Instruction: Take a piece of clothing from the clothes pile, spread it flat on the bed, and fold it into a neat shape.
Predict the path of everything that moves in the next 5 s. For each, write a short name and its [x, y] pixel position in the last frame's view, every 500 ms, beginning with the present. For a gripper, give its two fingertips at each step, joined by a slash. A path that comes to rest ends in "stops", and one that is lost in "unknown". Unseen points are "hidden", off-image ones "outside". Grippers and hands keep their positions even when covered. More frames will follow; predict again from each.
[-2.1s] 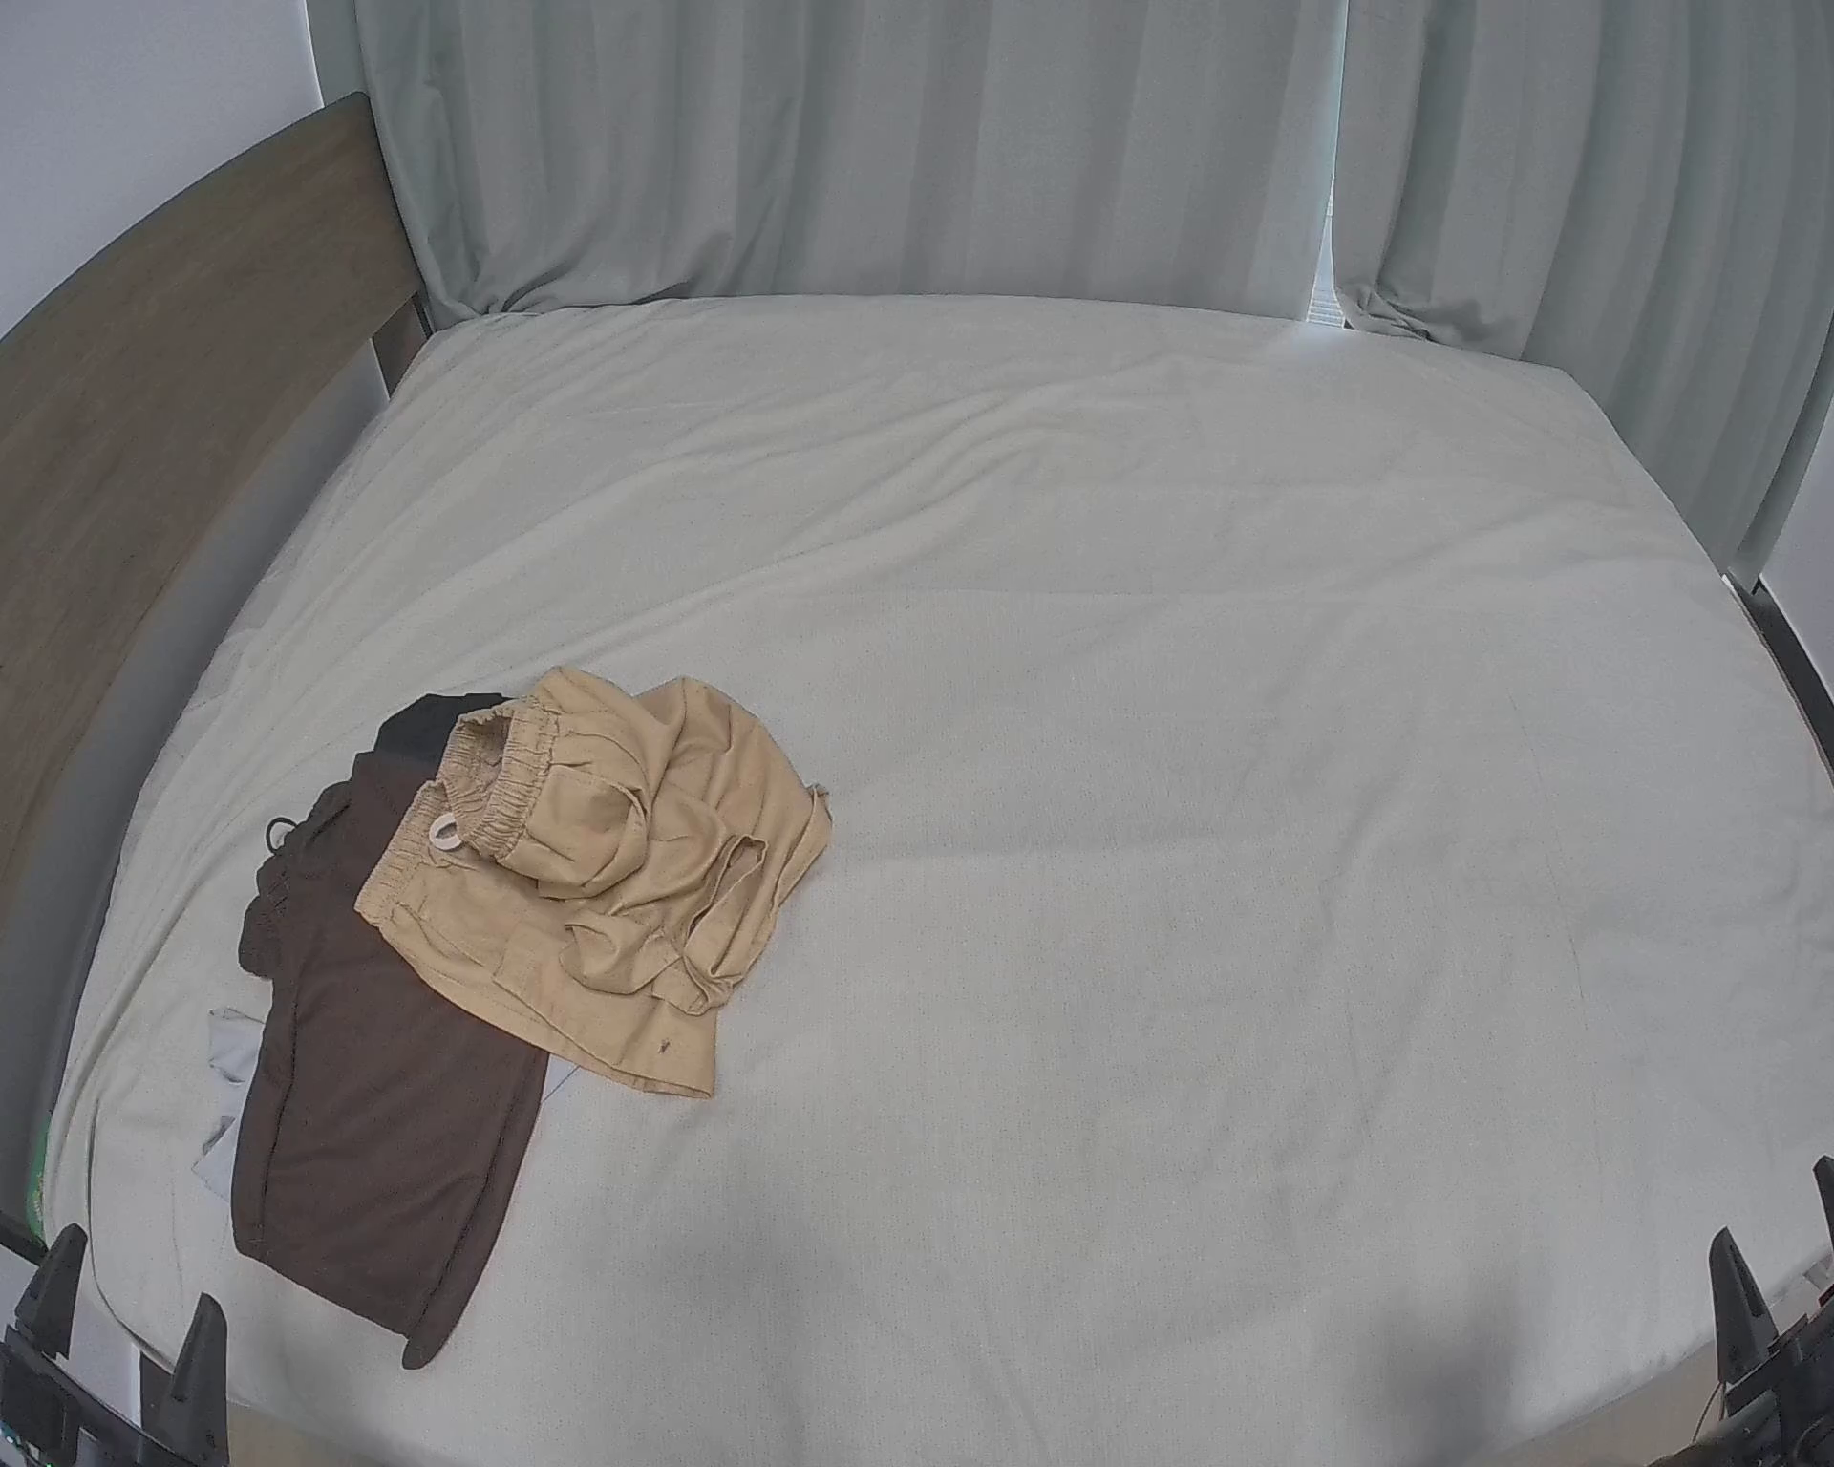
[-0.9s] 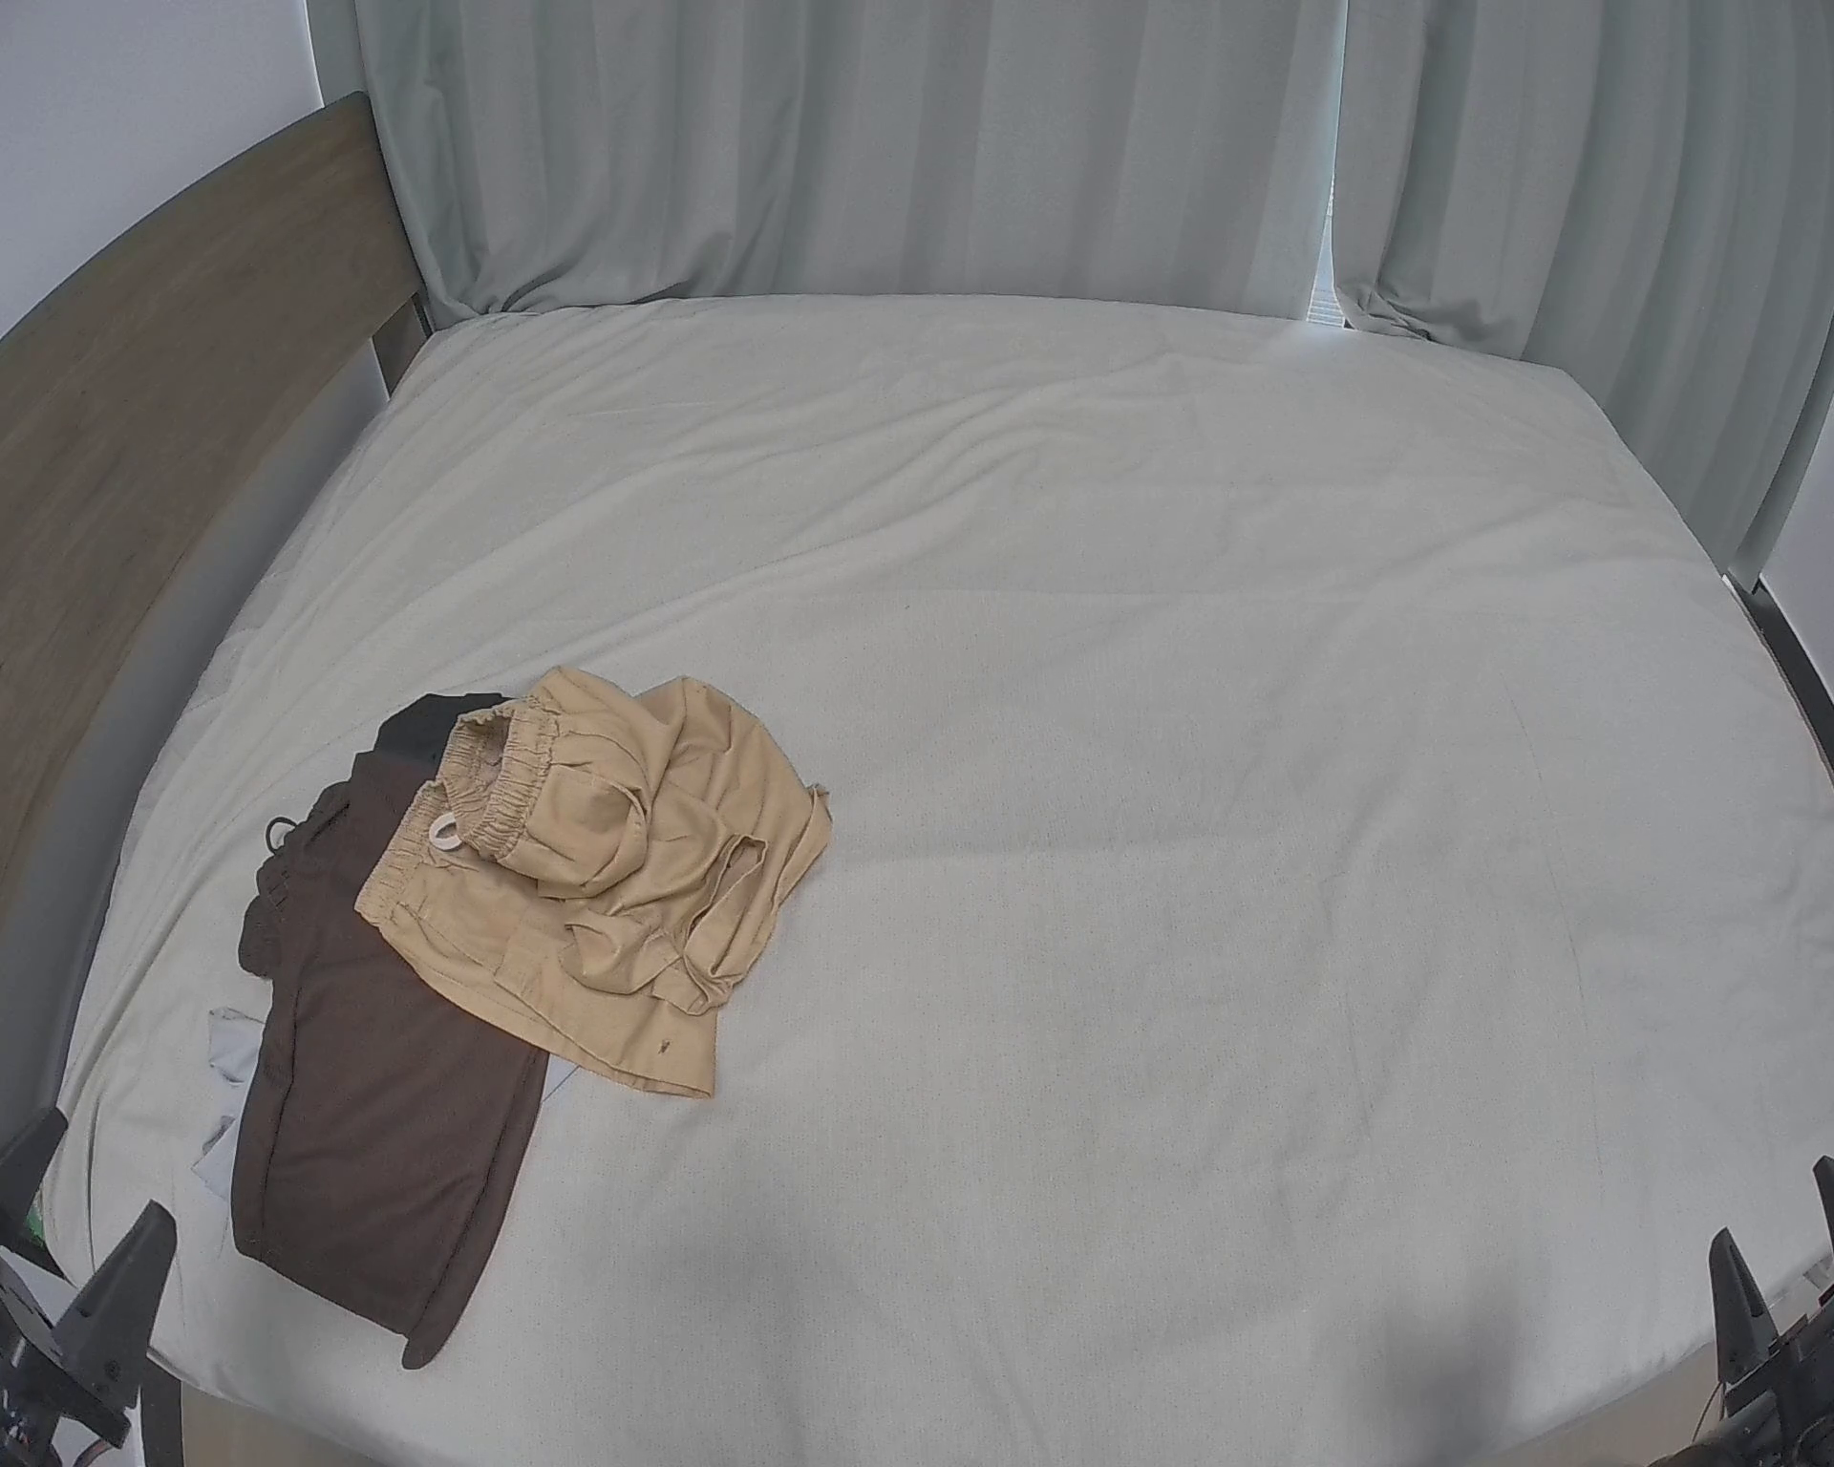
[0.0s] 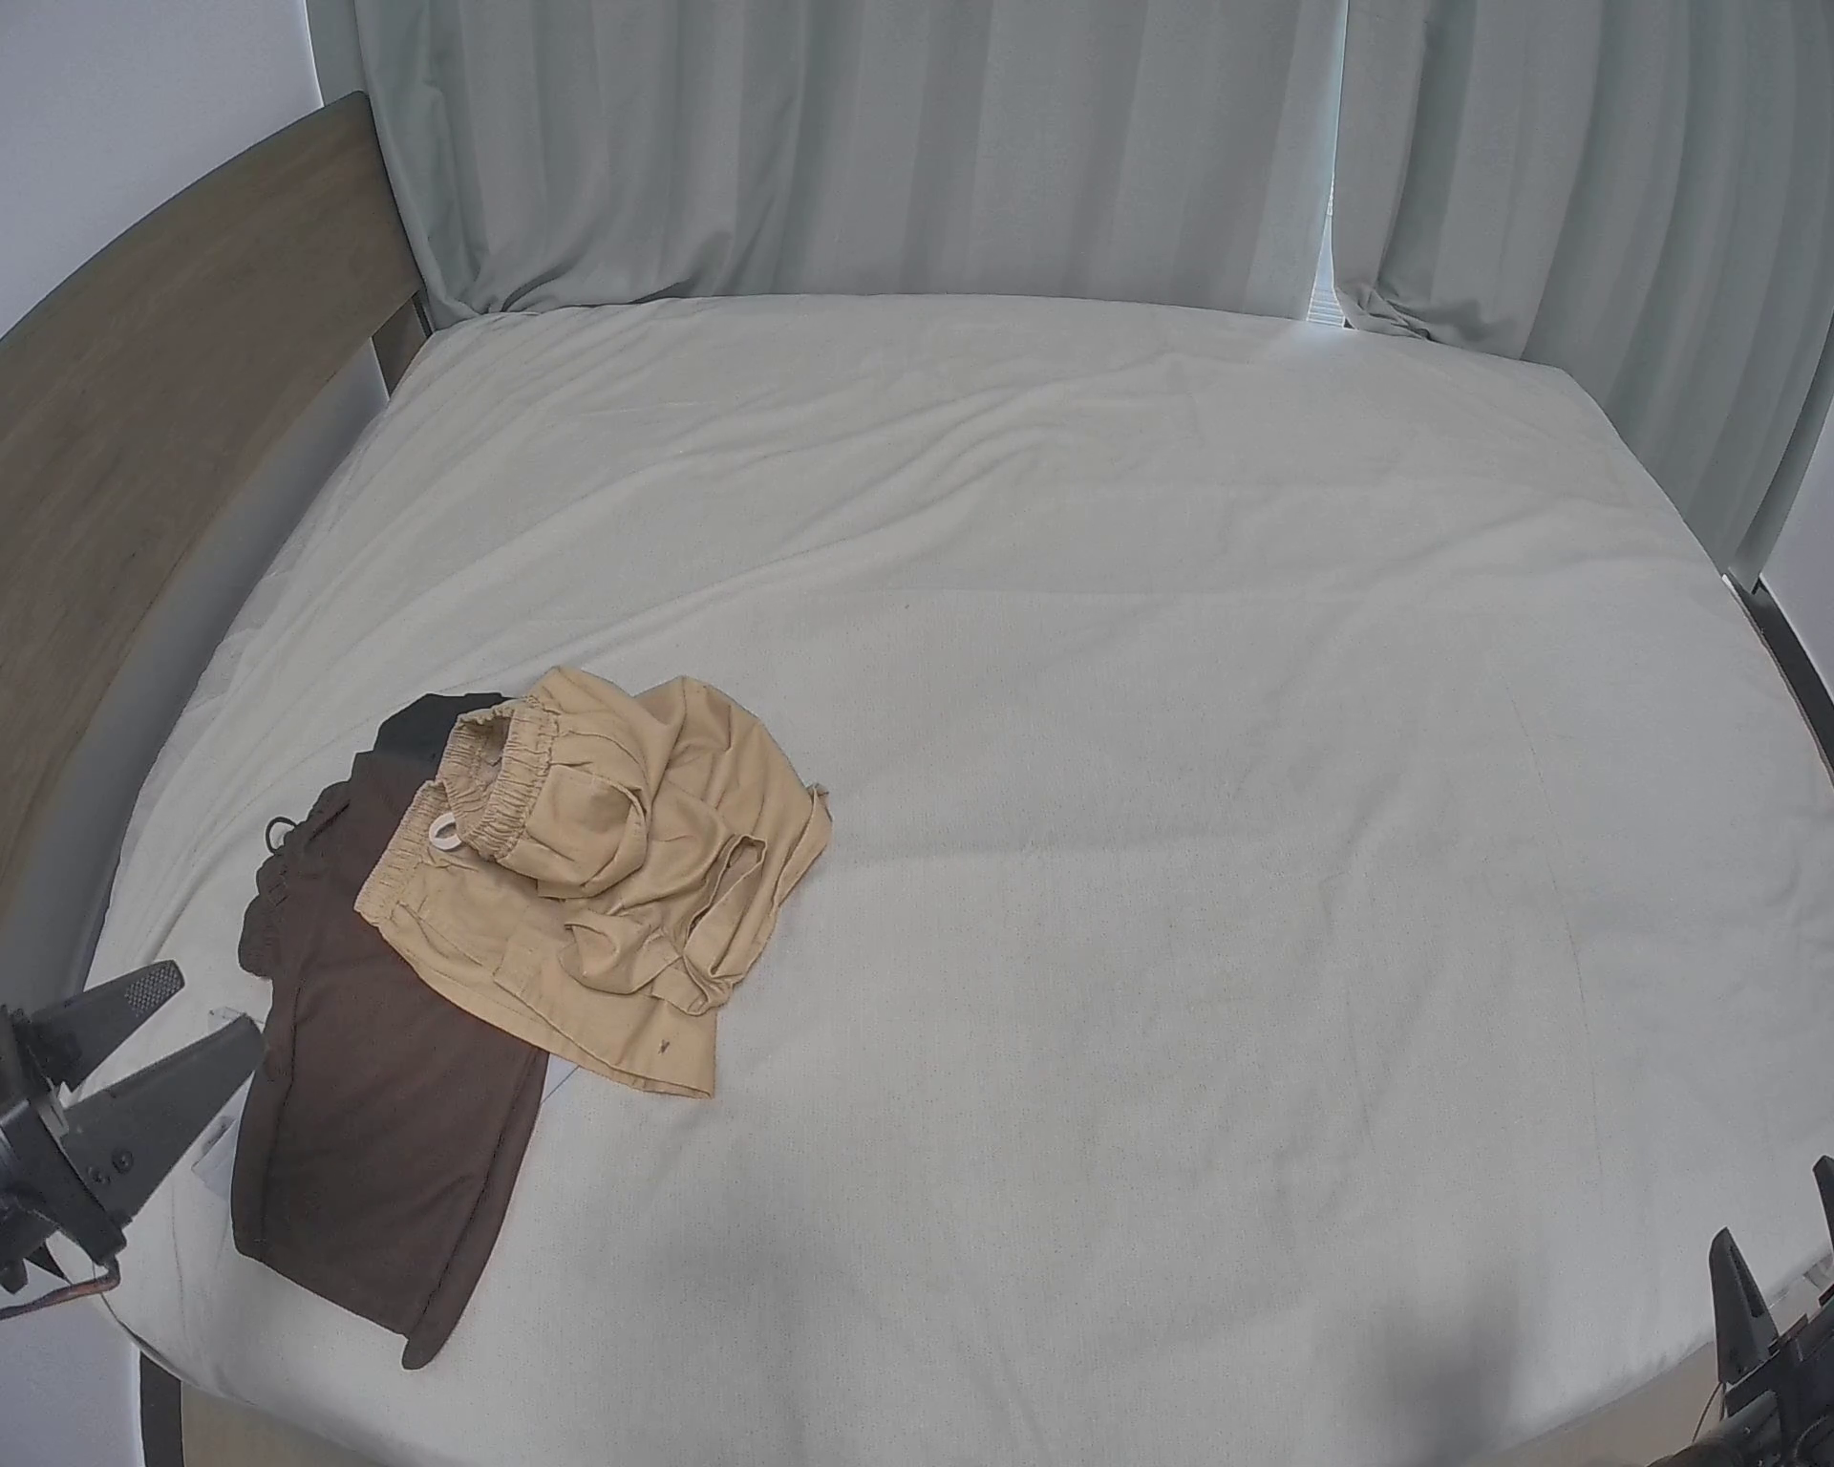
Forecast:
robot's left gripper: [175, 961]/[245, 1022] [253, 909]/[312, 938] [289, 819]/[342, 817] [352, 780]/[411, 755] [404, 732]/[469, 699] [474, 730]/[542, 699] [505, 731]/[576, 701] [559, 747]/[631, 722] [574, 746]/[622, 730] [591, 761]/[595, 760] [571, 793]/[576, 791]

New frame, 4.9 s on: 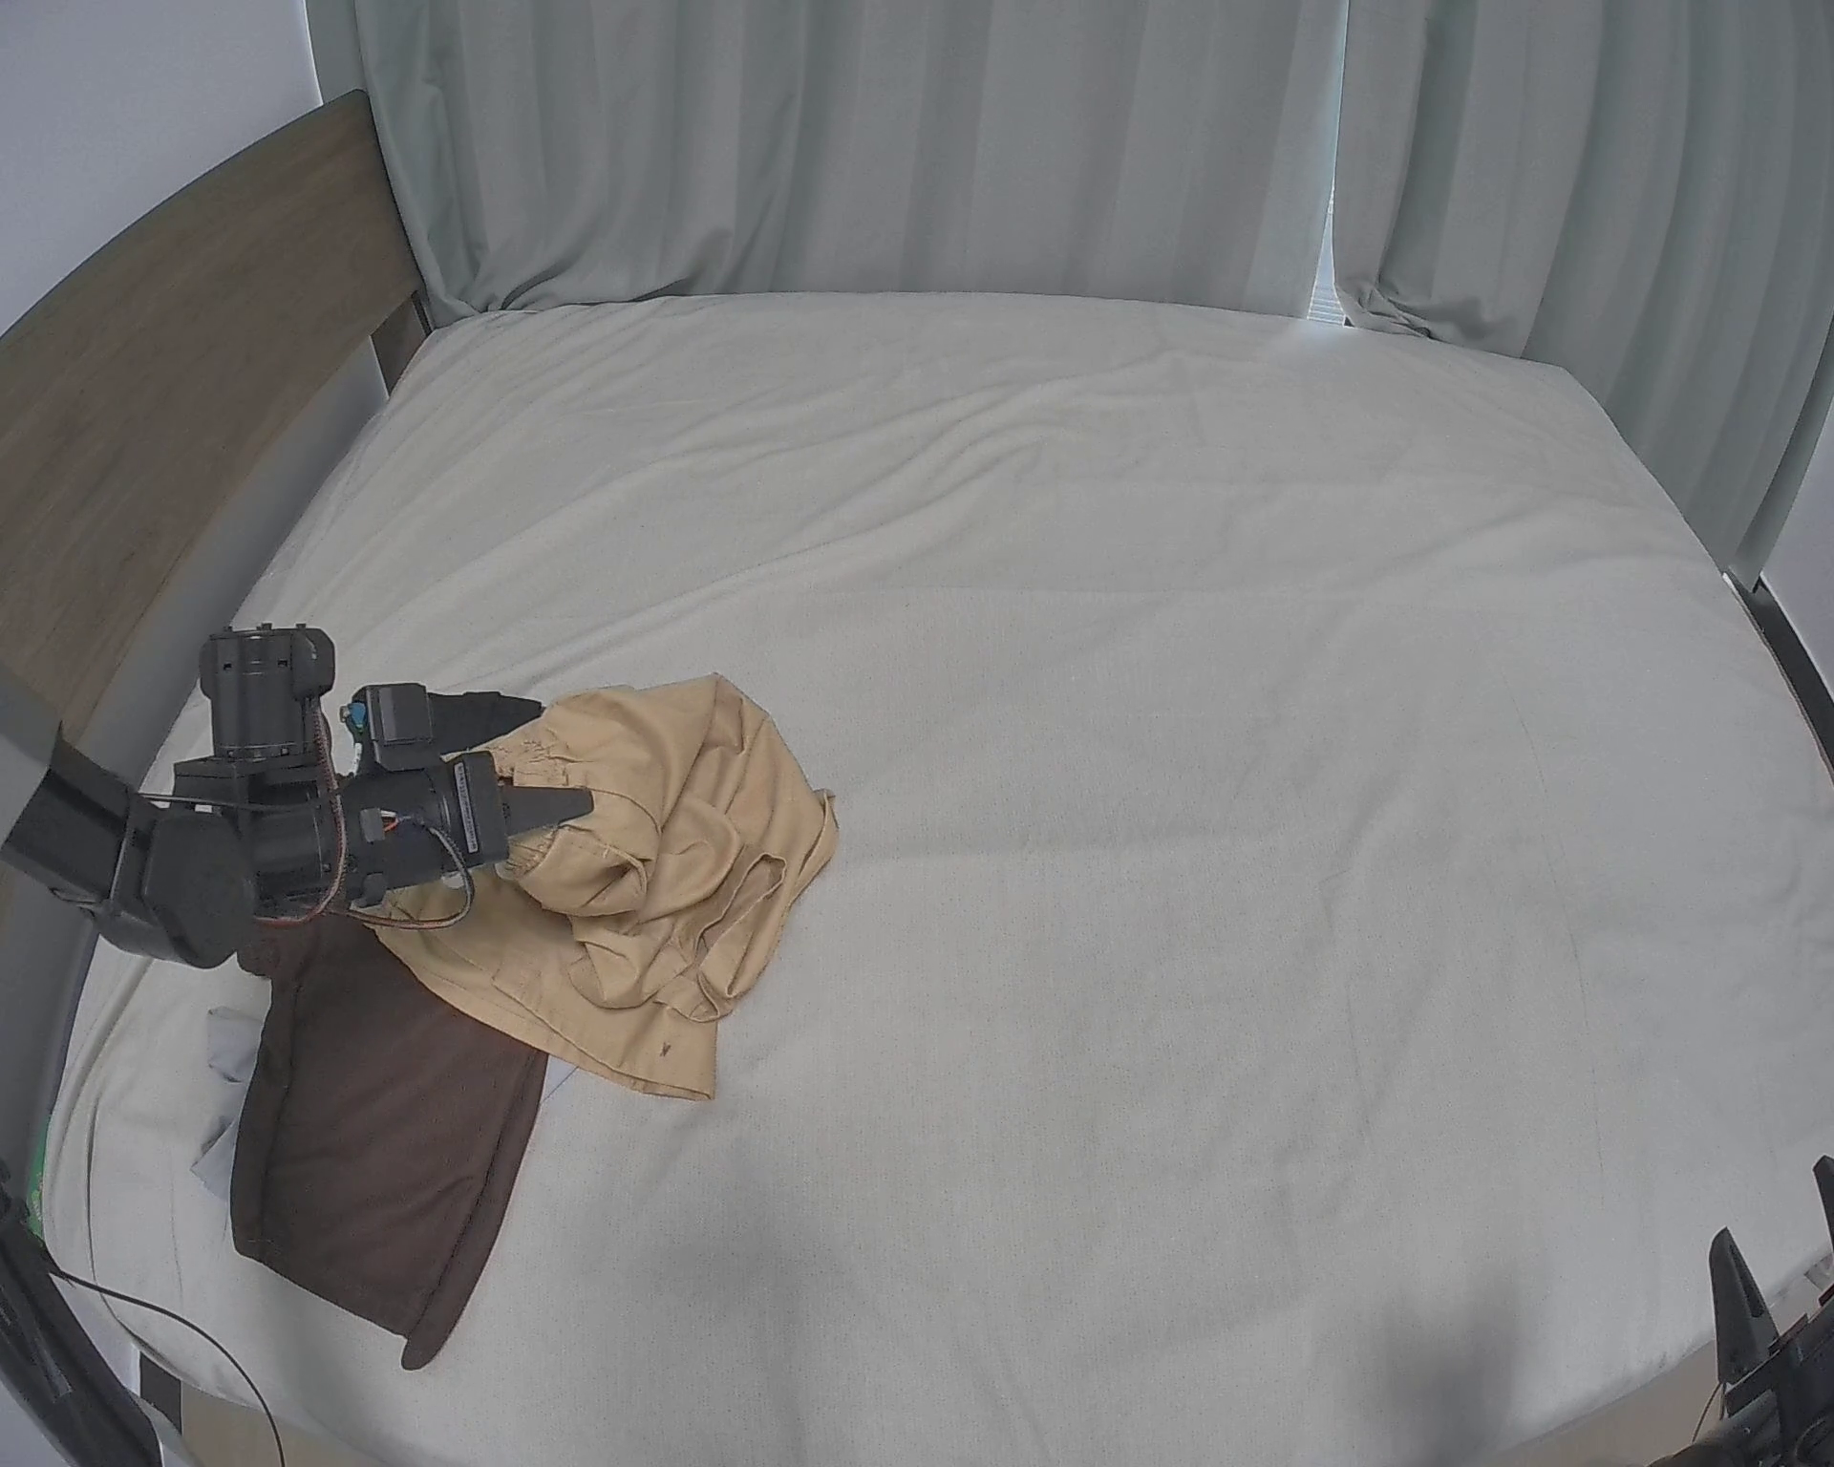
tan drawstring shorts: [613, 880] [625, 877] [633, 865] [696, 865] [759, 865] [861, 868] [1021, 880] [1176, 891] [1270, 853] [1199, 893] [1129, 932]
robot's left gripper: [580, 799]/[585, 797] [552, 799]/[557, 797] [577, 729]/[580, 724] [639, 665]/[642, 657] [716, 589]/[718, 578] [912, 499]/[915, 486] [1165, 446]/[1169, 432] [1393, 434]/[1397, 421] [1483, 319]/[1485, 304] [1222, 569]/[1227, 558] [976, 643]/[980, 634]

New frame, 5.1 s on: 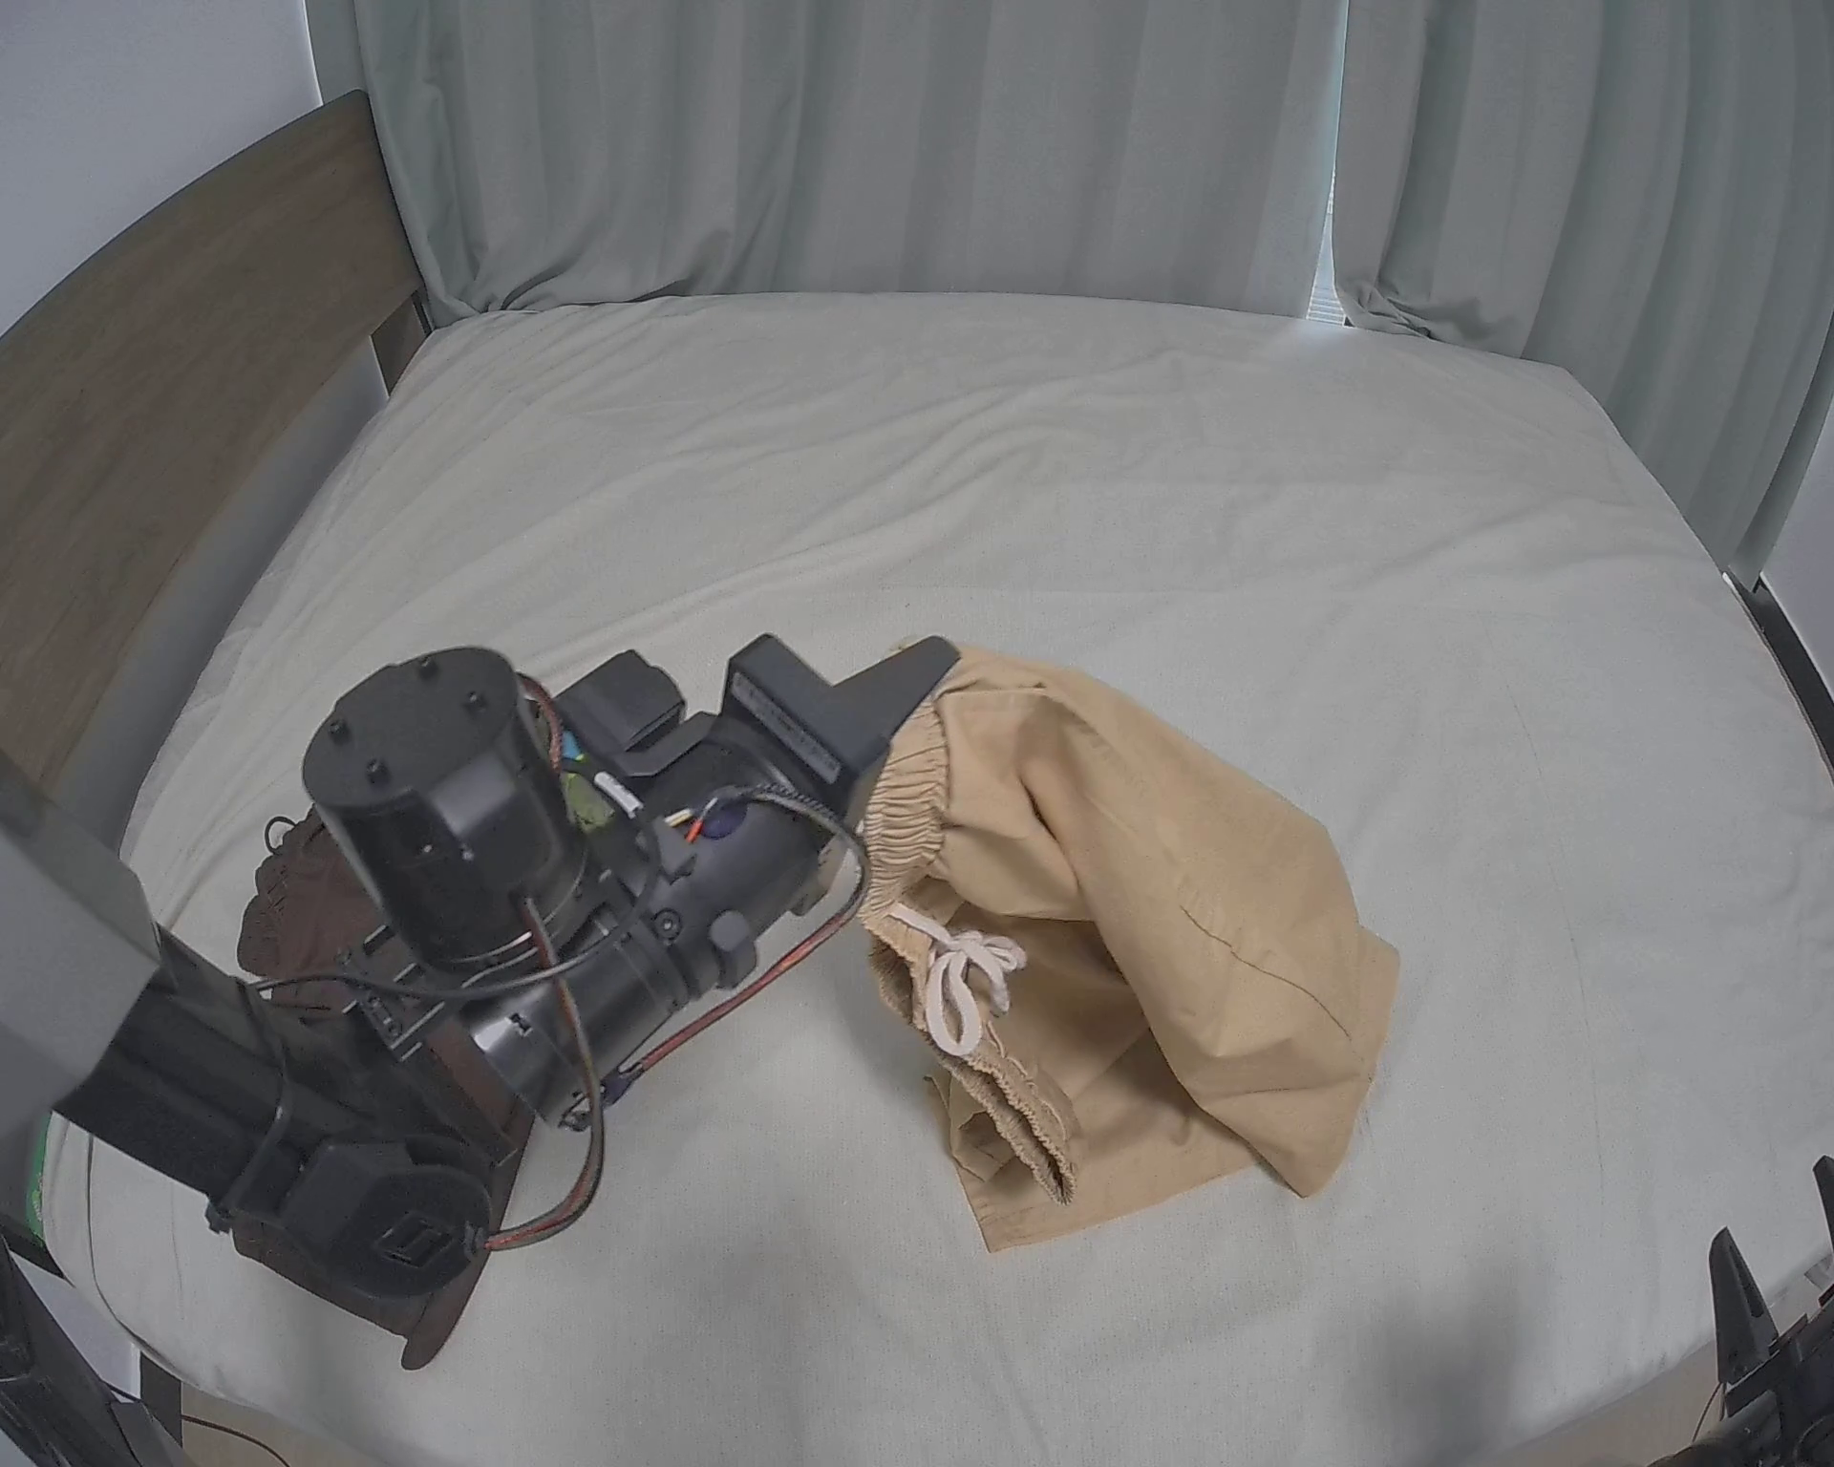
tan drawstring shorts: [1115, 940] [1068, 962] [1022, 984] [989, 1001] [979, 1007] [976, 1010] [973, 1008] stops
robot's left gripper: [928, 662]/[931, 653] [751, 747]/[755, 741] [701, 798]/[707, 795] [676, 835]/[683, 835] [653, 855]/[660, 855] [645, 858]/[652, 857] [646, 844]/[653, 844] [646, 837]/[652, 836] [647, 841]/[654, 840] [635, 843]/[641, 842] [617, 841]/[623, 841]
robot's right gripper: [1729, 1223]/[1824, 1156] [1729, 1223]/[1824, 1156] [1729, 1223]/[1824, 1156] [1728, 1225]/[1823, 1156] [1728, 1225]/[1823, 1156] [1789, 1170]/outside [1778, 1103]/[1813, 1034] [1672, 1012]/[1695, 953] [1530, 895]/[1561, 858] [1415, 951]/[1468, 931] [1339, 985]/[1400, 982]

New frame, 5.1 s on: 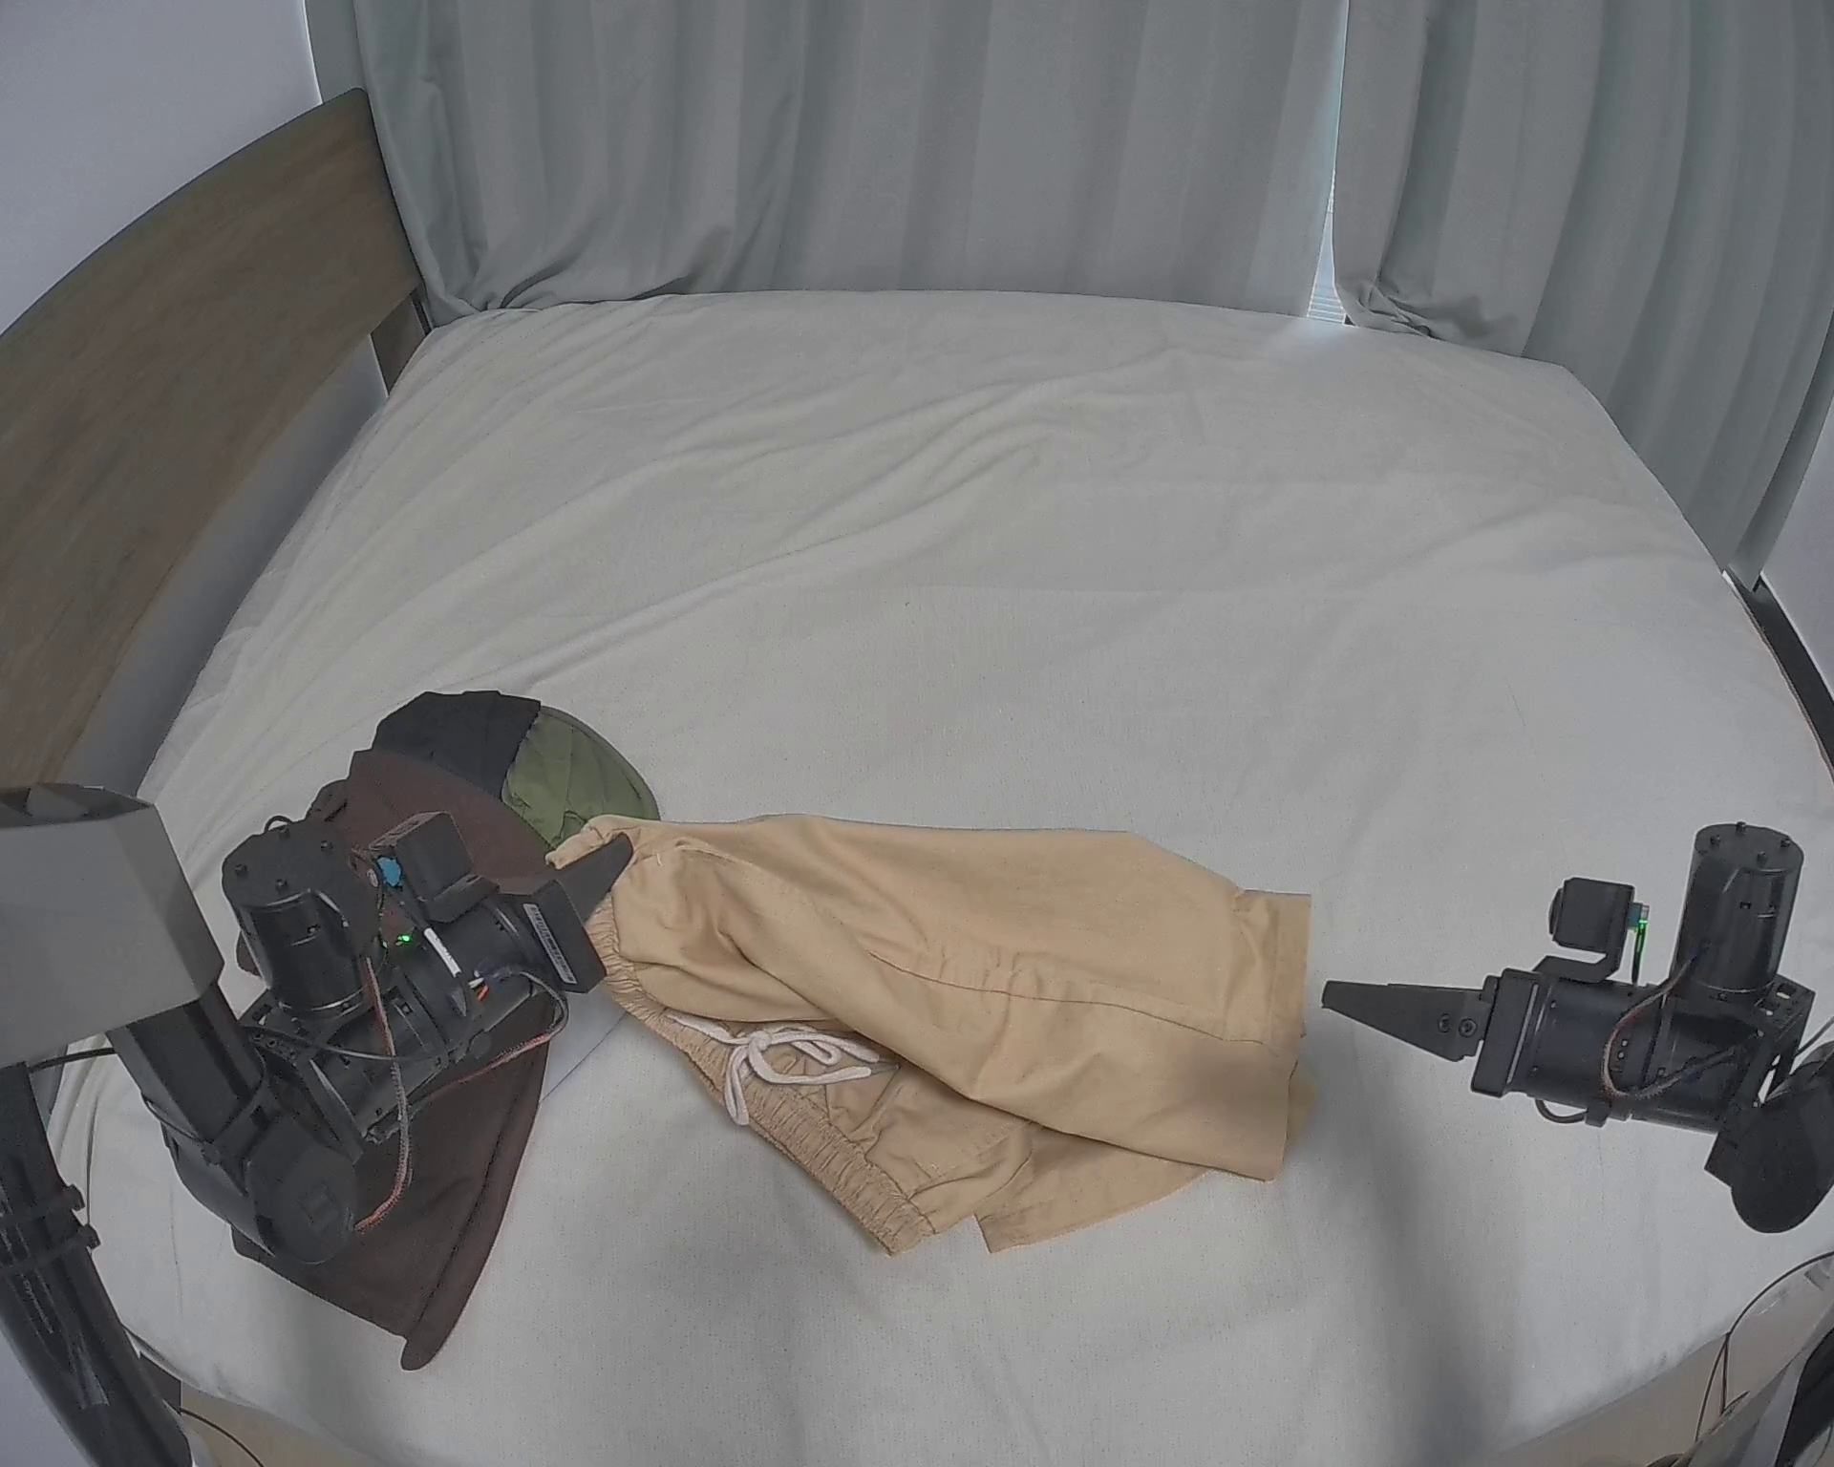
robot's right gripper: [1330, 985]/[1391, 986] [1293, 983]/[1356, 994] [1261, 1020]/[1324, 1035] [1246, 1030]/[1311, 1049] [1213, 1039]/[1275, 1065] [1220, 1013]/[1280, 1039] [1222, 1007]/[1278, 1033] [1178, 1016]/[1236, 1038] [1220, 1016]/[1222, 1017] [1244, 990]/[1246, 992] [1175, 973]/[1219, 1004]

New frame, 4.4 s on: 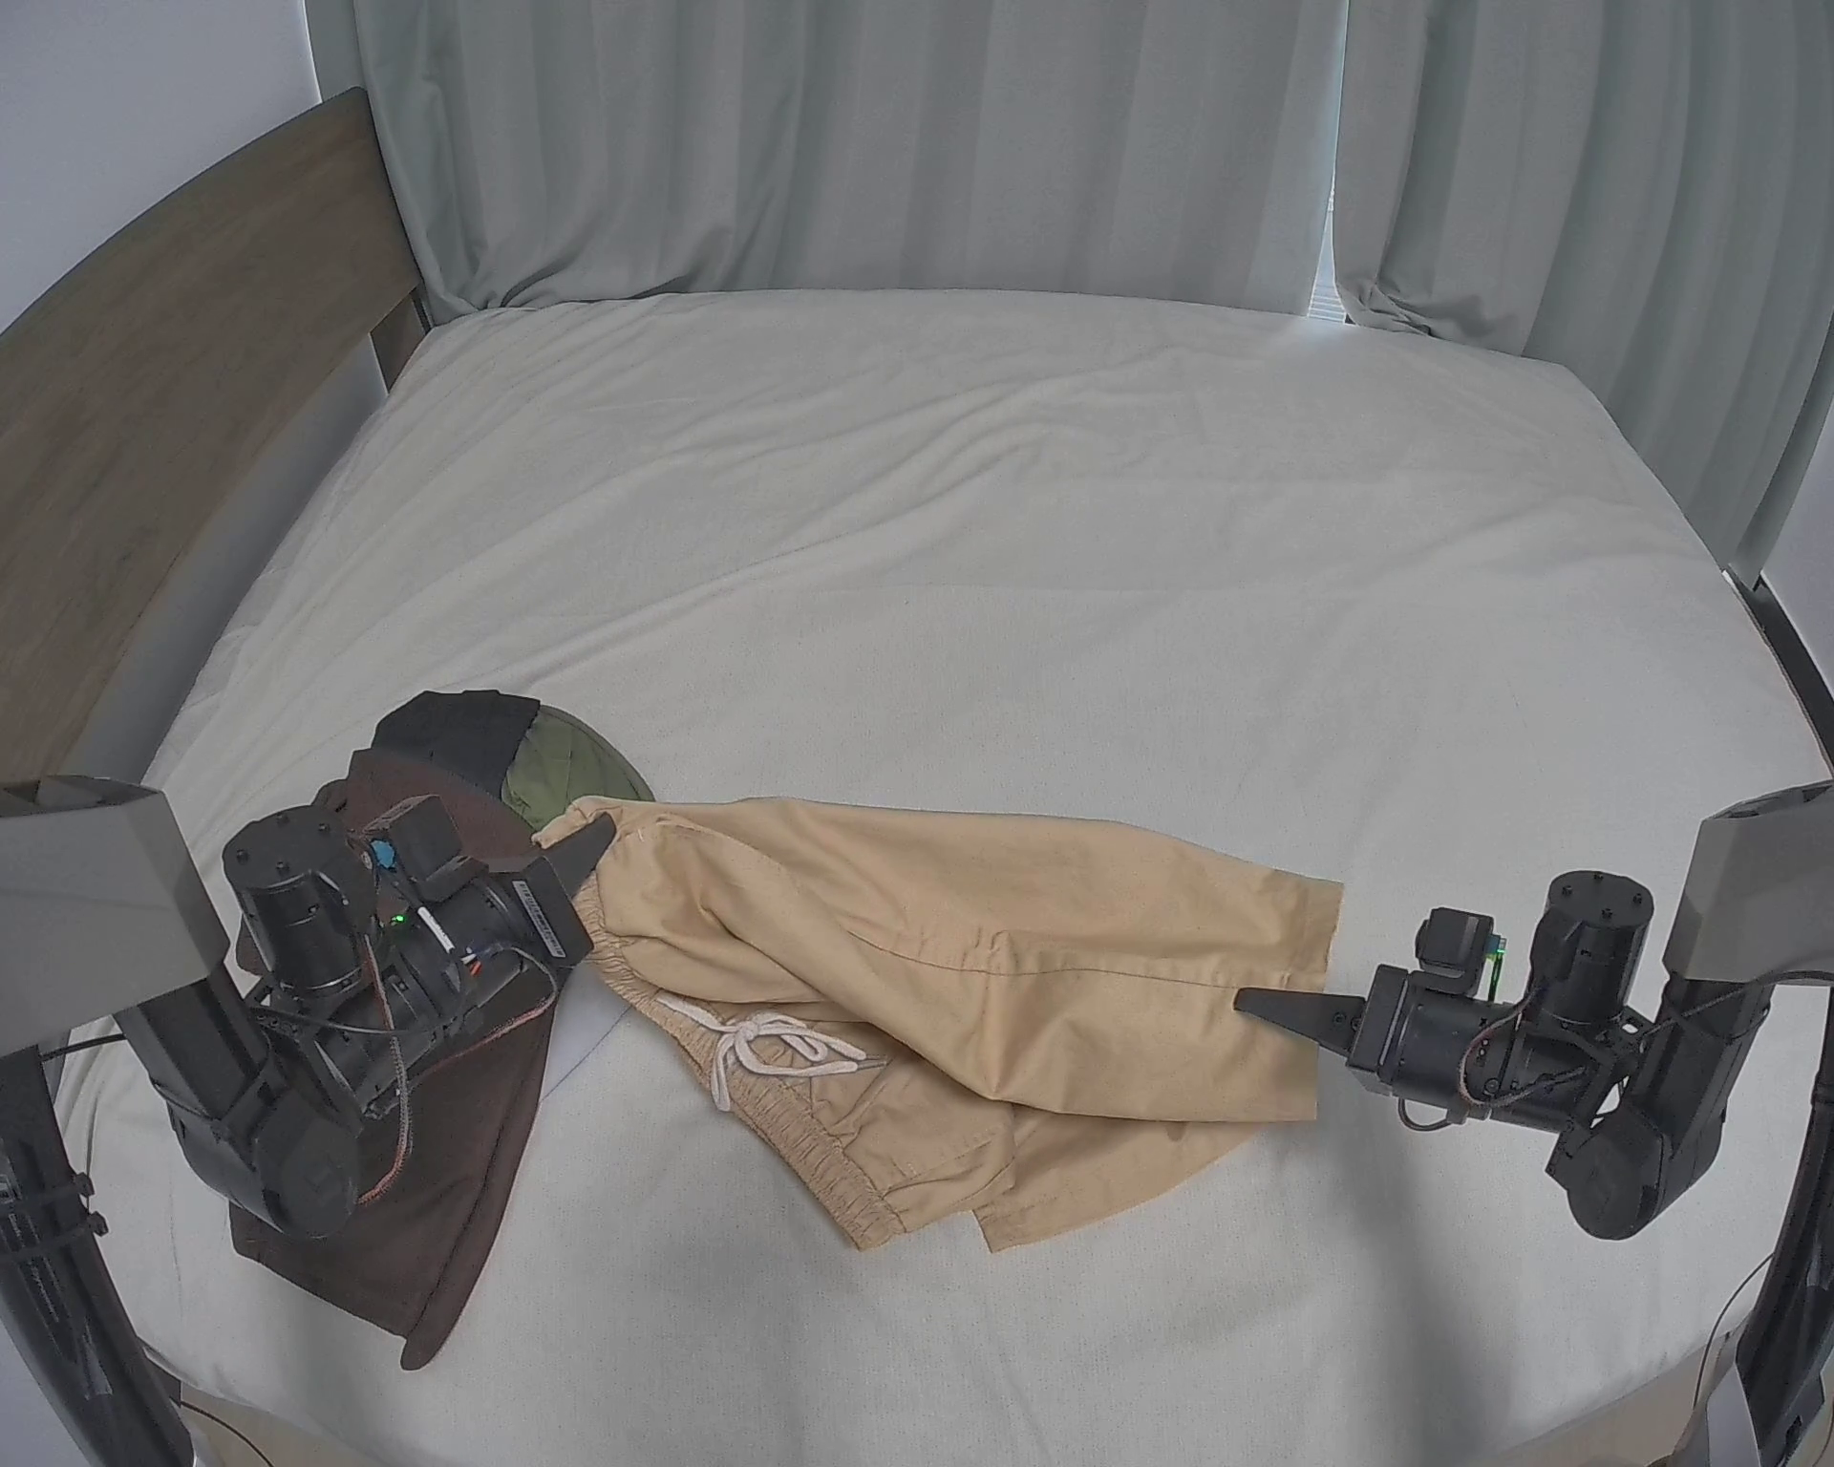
tan drawstring shorts: [954, 988] [952, 988] [949, 988] [943, 977] [938, 956] [939, 938] [941, 921] [944, 905] [948, 891] stops
robot's left gripper: [599, 822]/[605, 822] [602, 823]/[608, 822] [603, 817]/[609, 816] [593, 802]/[599, 802] [581, 765]/[586, 767] [543, 707]/[547, 710] [547, 710]/[552, 713] [539, 709]/[543, 712] [524, 704]/[528, 706] stops
robot's right gripper: [1244, 991]/[1246, 992] [1185, 974]/[1228, 1005] [1182, 980]/[1209, 998] [1199, 976]/[1201, 978] [1231, 912]/[1233, 913] [1261, 841]/[1263, 843] [1295, 785]/[1296, 786] [1344, 740]/[1345, 742] [1371, 717]/[1372, 719] stops

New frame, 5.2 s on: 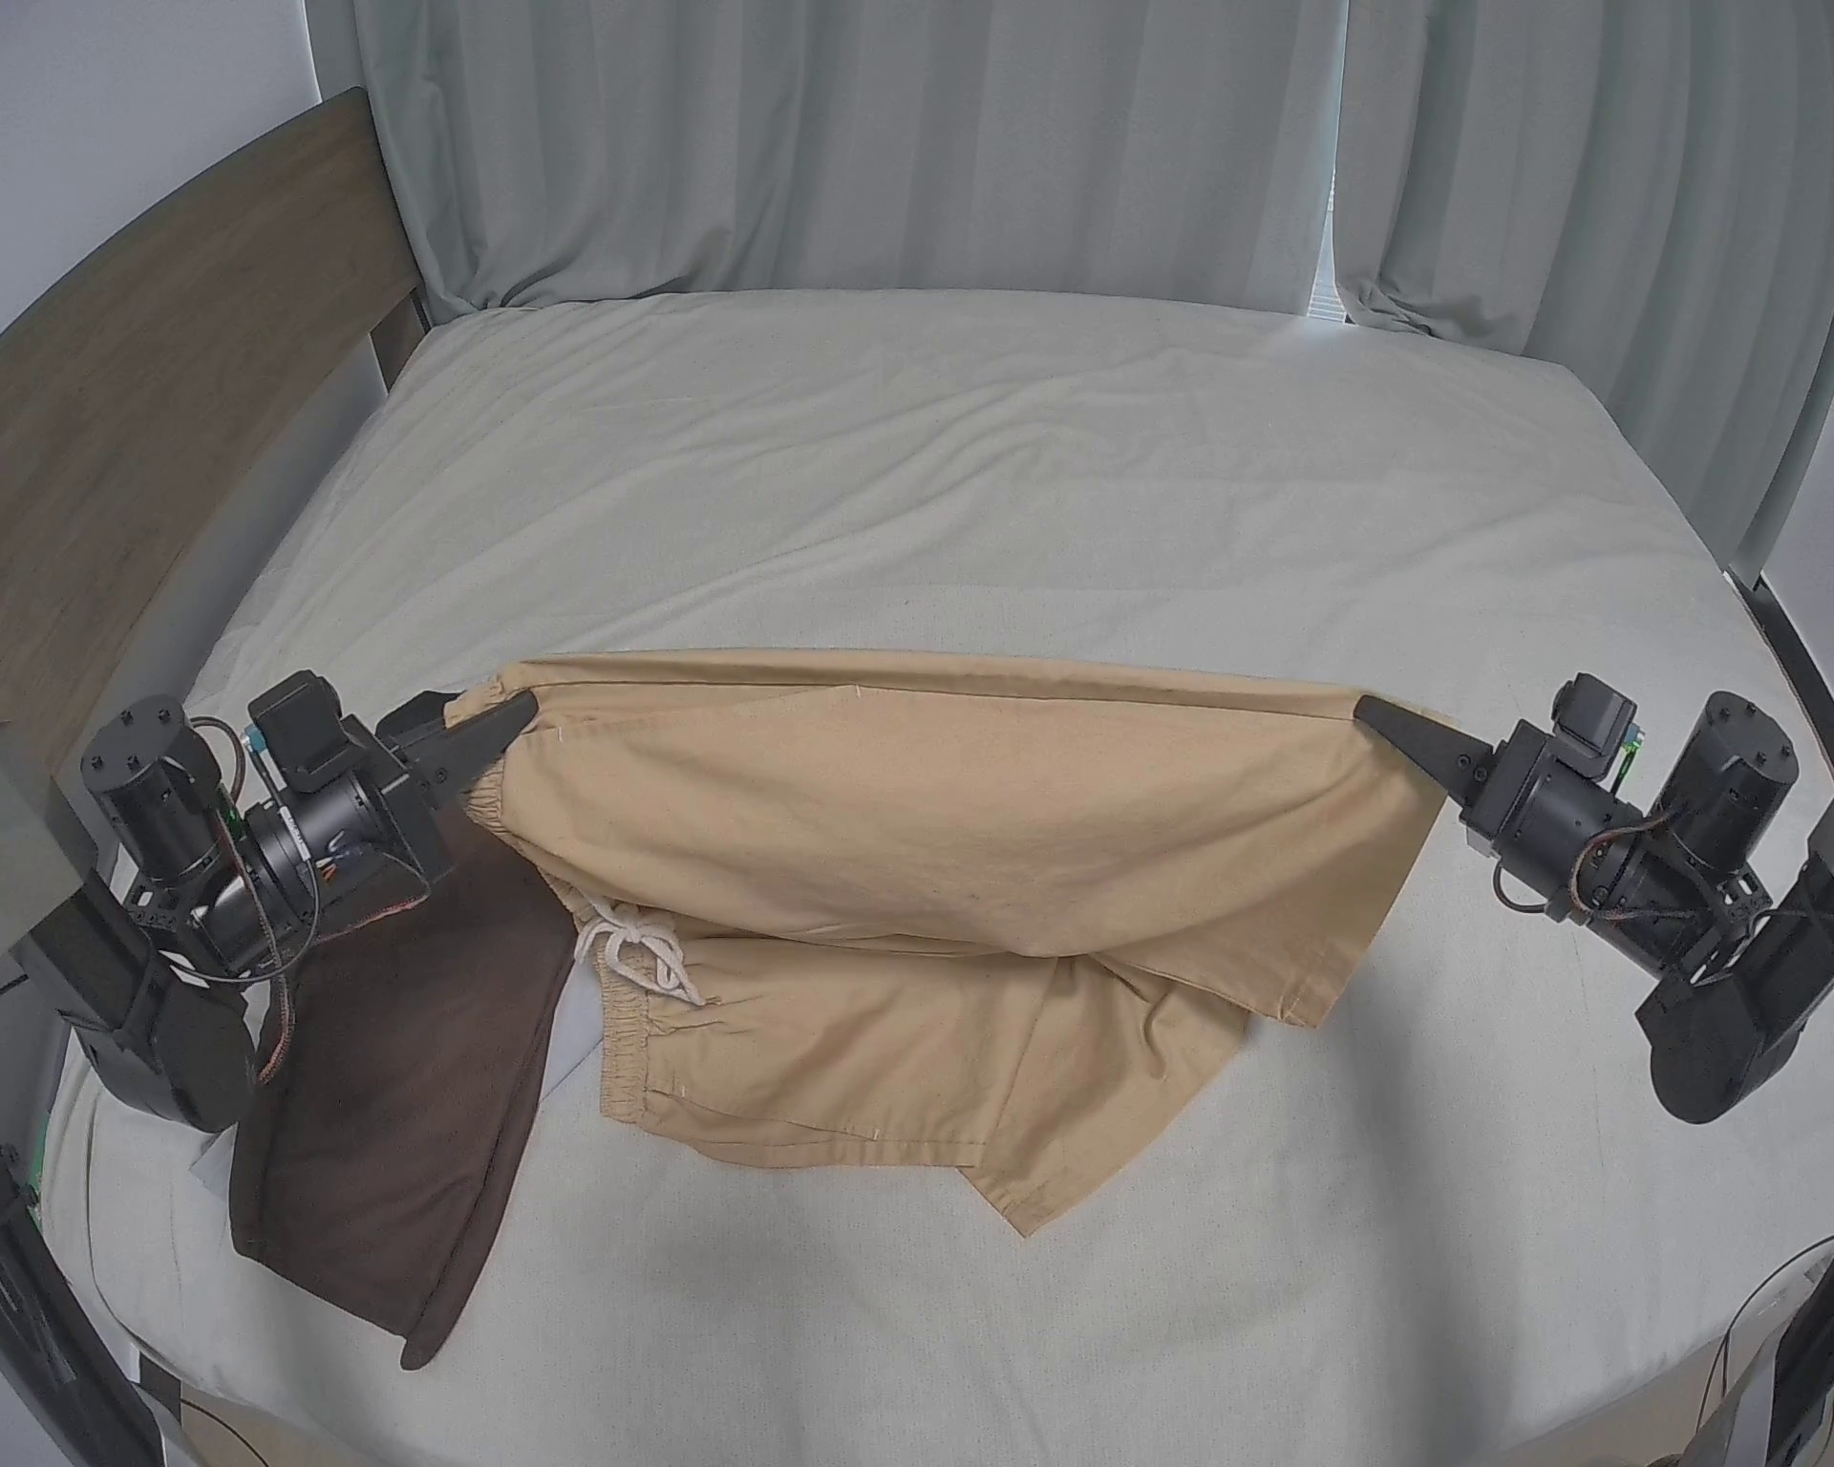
tan drawstring shorts: [940, 885] [931, 868] [931, 874] [934, 877] [928, 891] [923, 905] [917, 920] stops
robot's left gripper: [518, 696]/[523, 698] [538, 647]/[542, 648] [568, 632]/[573, 632] [588, 629]/[593, 629] [599, 627]/[602, 626] [593, 630]/[616, 624] [596, 690]/[658, 658] [560, 794]/[635, 769] [500, 842]/[577, 845] [491, 877]/[577, 906] [499, 893]/[585, 923]
robot's right gripper: [1368, 696]/[1369, 698] [1327, 642]/[1328, 644] [1301, 653]/[1303, 655] [1282, 645]/[1283, 647] [1273, 626]/[1275, 627] [1269, 615]/[1281, 625] [1252, 655]/[1292, 686] [1272, 767]/[1320, 793] [1290, 875]/[1347, 889] [1267, 926]/[1330, 942] [1217, 962]/[1285, 985]

